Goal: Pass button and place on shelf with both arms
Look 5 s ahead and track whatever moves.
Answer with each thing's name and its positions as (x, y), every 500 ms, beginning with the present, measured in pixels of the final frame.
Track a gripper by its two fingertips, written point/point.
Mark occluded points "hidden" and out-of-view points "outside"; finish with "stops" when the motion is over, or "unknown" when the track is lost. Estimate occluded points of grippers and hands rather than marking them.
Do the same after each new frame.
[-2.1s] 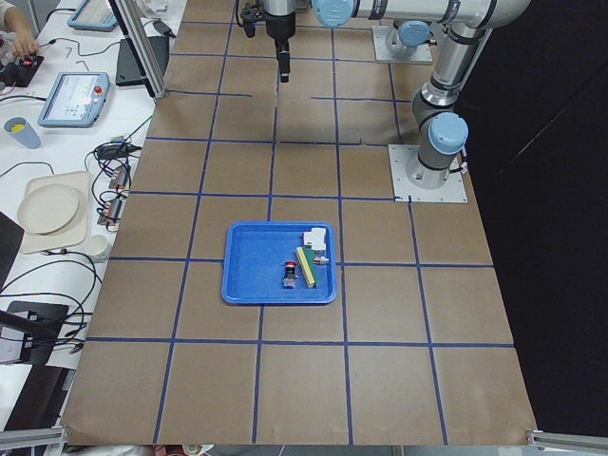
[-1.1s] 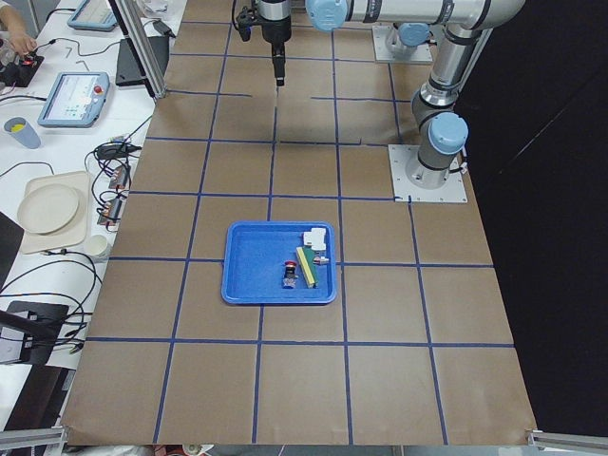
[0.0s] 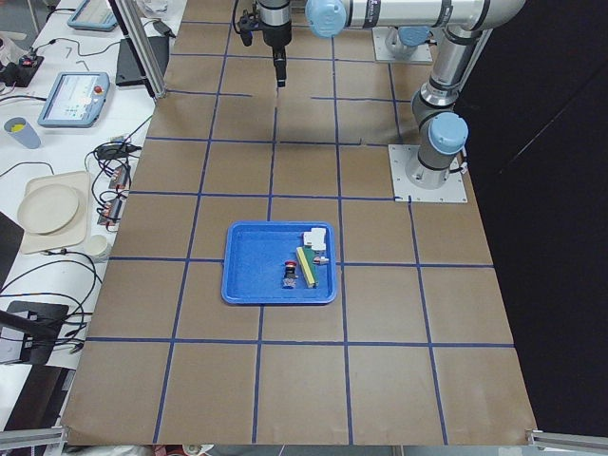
robot's left gripper: (281, 87)/(279, 67) (285, 103)/(284, 85) (278, 141)/(283, 120) (267, 203)/(281, 179) (257, 250)/(279, 232) (254, 273)/(281, 259) (257, 284)/(284, 273) (268, 288)/(295, 276) stops

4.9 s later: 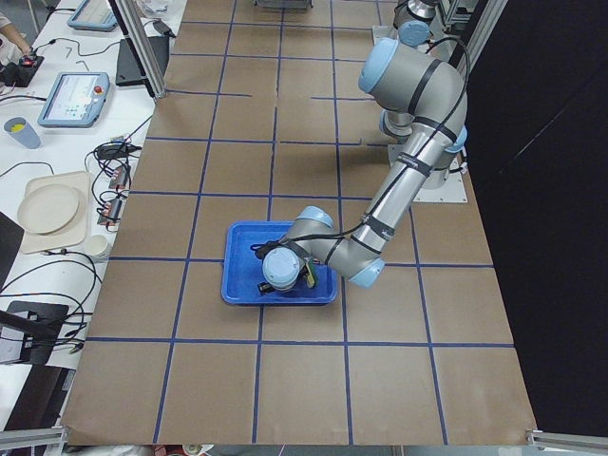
red push button: hidden hidden hidden hidden hidden hidden hidden (265, 97) (268, 82) (272, 61) (275, 45)
robot's left gripper: (273, 289)/(298, 278) (273, 288)/(297, 279) (275, 287)/(293, 282) (277, 286)/(289, 283) (276, 274)/(288, 270) (273, 222)/(286, 218) (263, 166)/(276, 163) (259, 115)/(271, 113) (267, 85)/(279, 82) (269, 66)/(281, 64) (267, 53)/(278, 50)

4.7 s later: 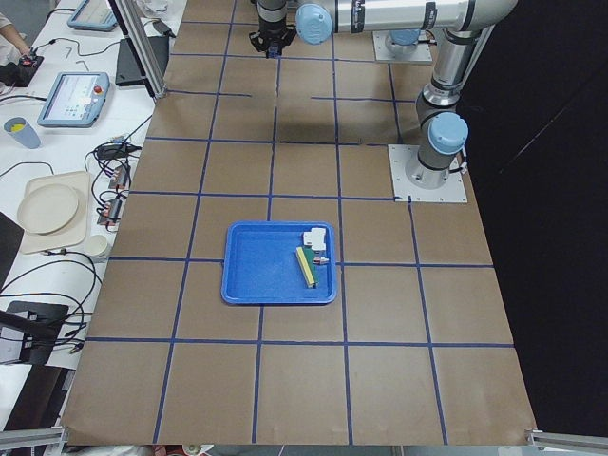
red push button: (274, 50) (275, 39) (277, 28) (279, 21) stops
robot's left gripper: (268, 58)/(279, 55) (267, 45)/(278, 43) (270, 30)/(281, 29) (273, 28)/(284, 26) stops
robot's right gripper: outside outside outside (272, 0)/(297, 4) outside/(292, 3) (270, 7)/(295, 9) (270, 8)/(295, 10) (271, 10)/(296, 12) (273, 11)/(297, 13) (276, 13)/(292, 15) (278, 14)/(290, 15)

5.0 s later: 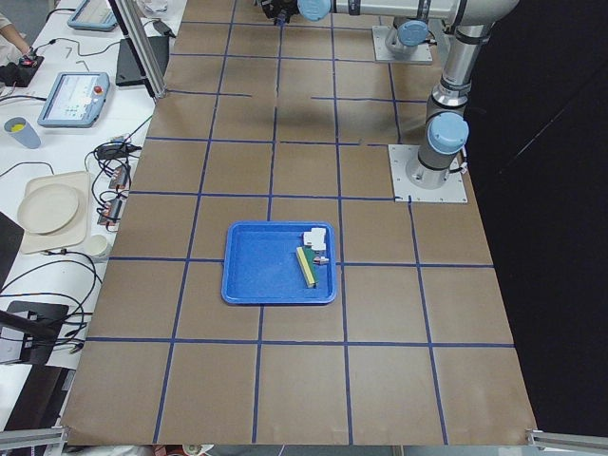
robot's left gripper: (275, 26)/(286, 24) (274, 26)/(287, 24) (273, 26)/(293, 23) (264, 36)/(289, 31) (256, 67)/(279, 58) (262, 82)/(278, 65) (283, 87)/(289, 68) (289, 90)/(288, 70) stops
robot's right gripper: (278, 14)/(290, 15) (277, 13)/(289, 14) (278, 13)/(288, 14) (276, 13)/(286, 14) (266, 3)/(276, 5) (275, 11)/(284, 12) outside outside outside outside outside

